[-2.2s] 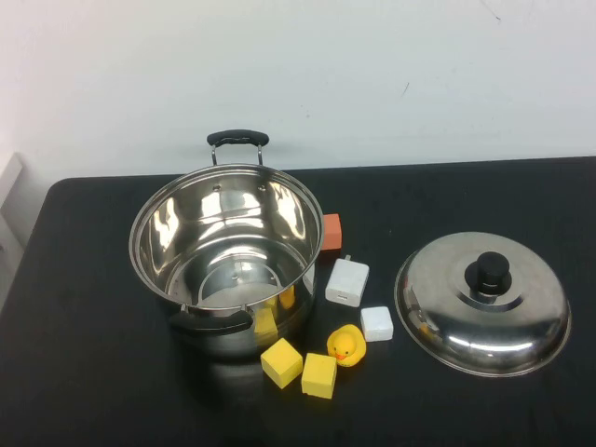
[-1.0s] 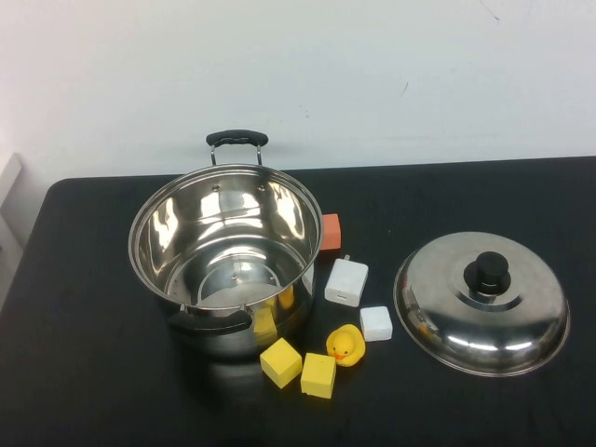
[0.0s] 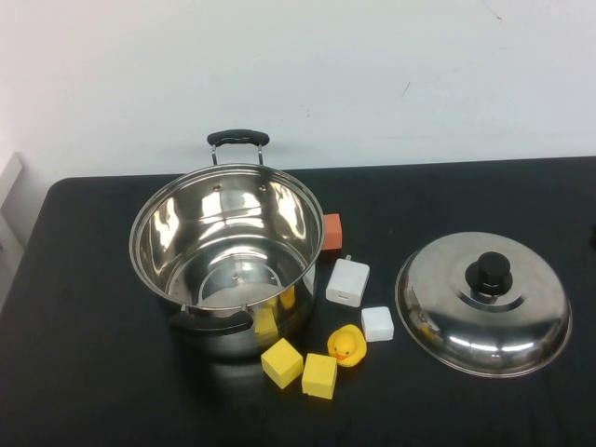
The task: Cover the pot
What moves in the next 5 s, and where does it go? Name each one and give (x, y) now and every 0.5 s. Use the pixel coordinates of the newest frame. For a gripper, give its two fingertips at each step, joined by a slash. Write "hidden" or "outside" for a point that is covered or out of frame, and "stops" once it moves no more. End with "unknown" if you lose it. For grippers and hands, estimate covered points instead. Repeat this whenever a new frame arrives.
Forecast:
steel pot lid with black knob: (482, 304) (483, 304) (485, 303) (497, 239) (457, 160) (245, 183) (222, 223) (225, 231) stops
robot's right gripper: outside (488, 223)/(543, 212) (460, 256)/(507, 245) (488, 242)/(514, 237) (438, 59)/(469, 50) (201, 132)/(225, 117) (181, 180)/(203, 164) (180, 181)/(202, 164) (182, 183)/(204, 167) (183, 183)/(205, 167) (188, 184)/(210, 169)

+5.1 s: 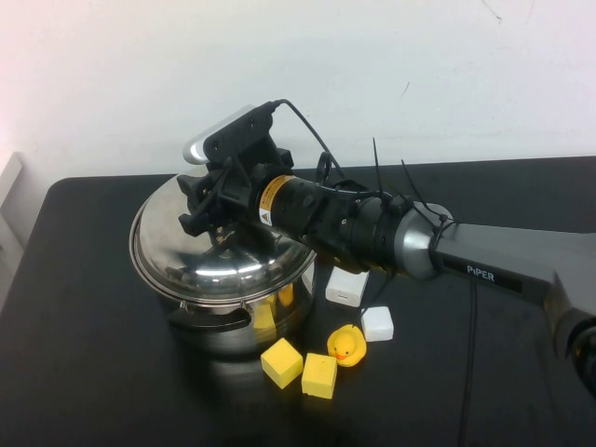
robot's right gripper: (188, 184)/(210, 169) (188, 184)/(210, 169) (187, 187)/(213, 167) (168, 165)/(198, 140) (240, 52)/(244, 49) (507, 196)/(507, 196) outside outside outside outside outside

